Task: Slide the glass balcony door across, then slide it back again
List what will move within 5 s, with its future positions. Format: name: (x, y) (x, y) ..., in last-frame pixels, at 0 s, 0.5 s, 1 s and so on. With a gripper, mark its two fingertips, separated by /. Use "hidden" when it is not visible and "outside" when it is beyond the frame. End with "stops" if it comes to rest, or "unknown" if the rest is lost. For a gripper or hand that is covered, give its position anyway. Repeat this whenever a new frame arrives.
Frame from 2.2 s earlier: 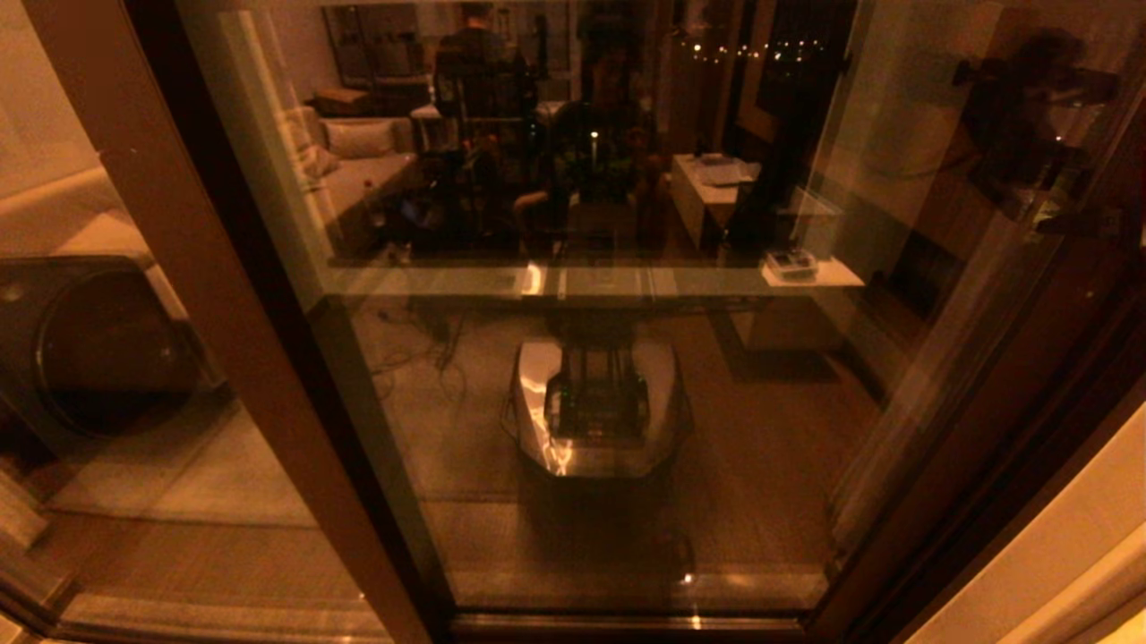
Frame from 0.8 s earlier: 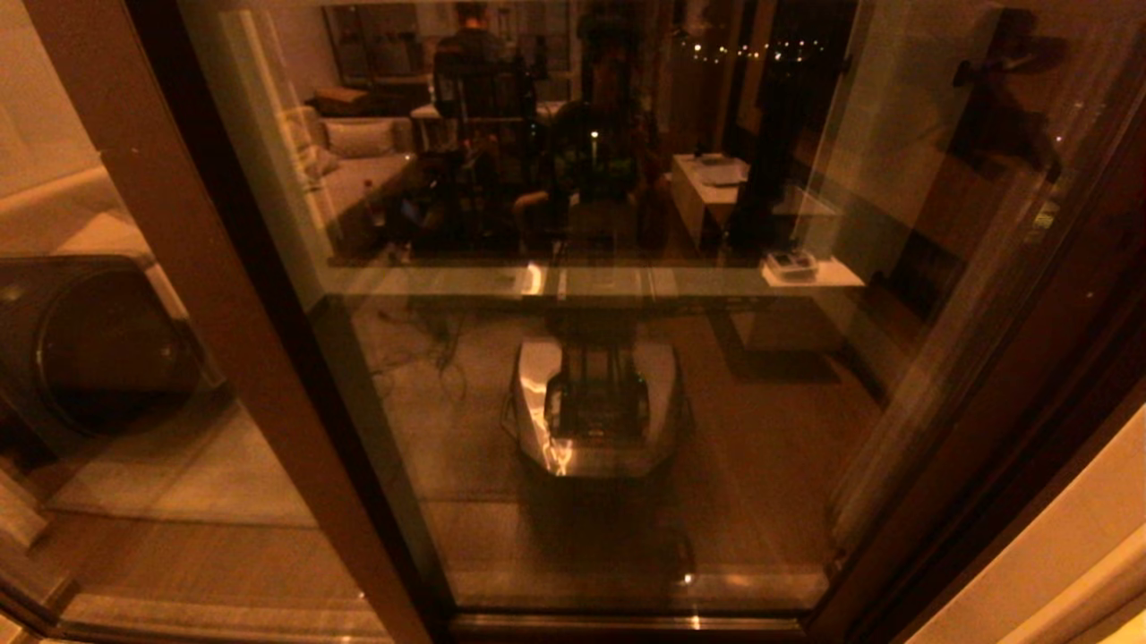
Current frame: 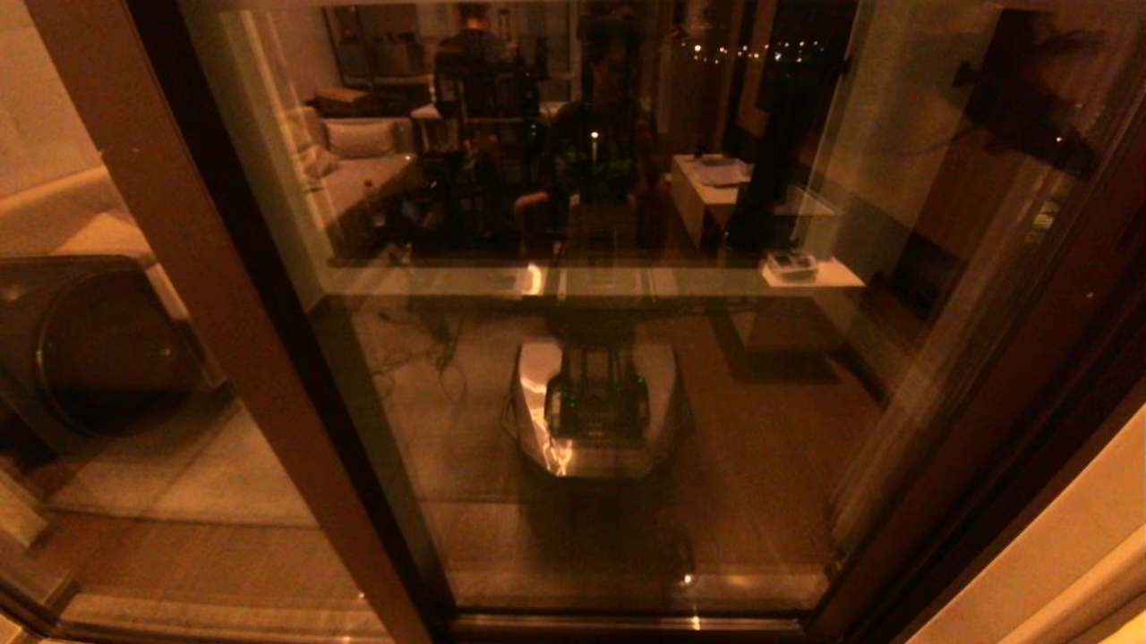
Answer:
brown-framed sliding glass door: (661, 295) (661, 295) (661, 295) (661, 295) (657, 297) (657, 297) (651, 297) (635, 296) (614, 295) (593, 295) (566, 295)
right gripper: outside outside outside outside outside outside outside (1083, 213)/(1081, 222) (1051, 213)/(1049, 222) (1024, 209)/(1022, 218) (994, 207)/(992, 216)

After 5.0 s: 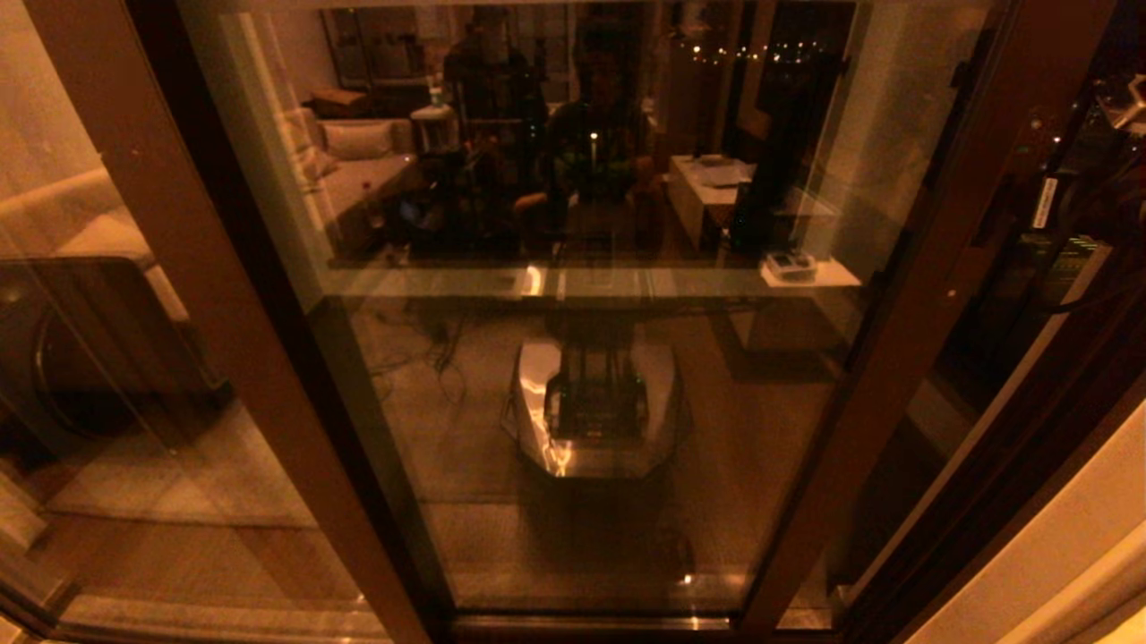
brown-framed sliding glass door: (566, 295) (558, 295) (549, 295) (531, 295) (514, 295) (493, 296) (471, 297) (456, 298) (443, 299) (431, 300) (419, 300)
right gripper: (994, 207)/(992, 216) (986, 207)/(984, 216) (978, 208)/(976, 217) (962, 210)/(960, 219) (940, 211)/(939, 220) (912, 212)/(910, 220) (877, 213)/(875, 220) (852, 213)/(851, 221) (830, 213)/(828, 222) (809, 212)/(807, 221) (788, 211)/(786, 220)

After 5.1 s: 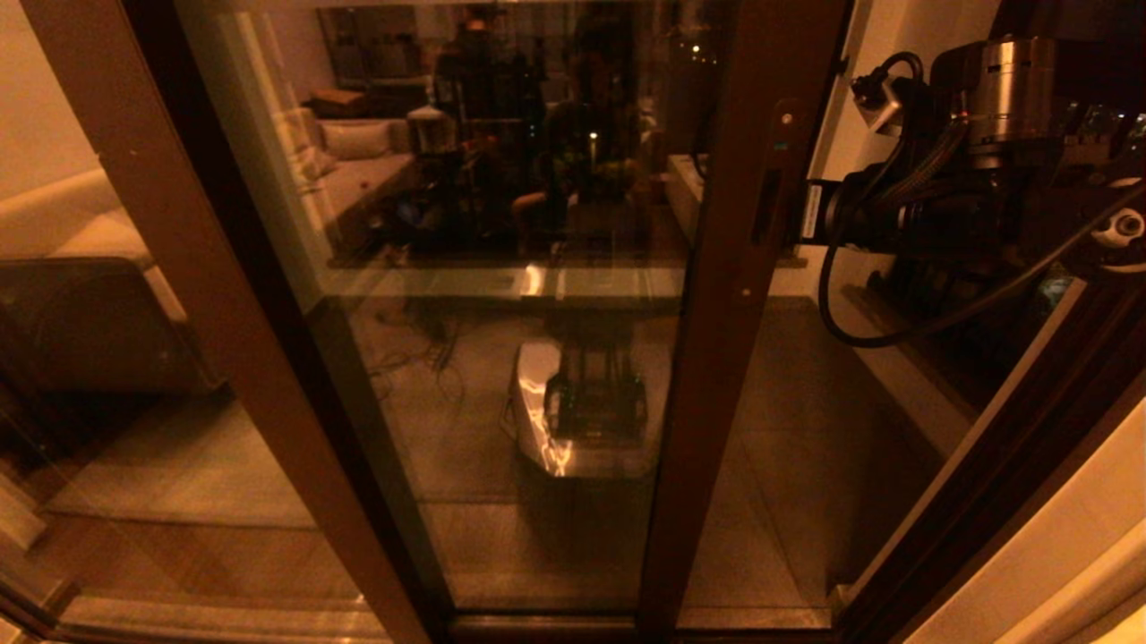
brown-framed sliding glass door: (415, 301) (409, 301) (389, 302) (380, 303) (372, 304) (368, 304) (357, 304) (332, 306) (323, 308) stops
right gripper: (782, 211)/(781, 220) (771, 211)/(770, 220) (738, 211)/(736, 220) (724, 214)/(722, 223) (709, 216)/(707, 225) (701, 215)/(699, 224) (683, 216)/(681, 225) (656, 225)/(654, 234) (801, 221)/(799, 230) outside outside

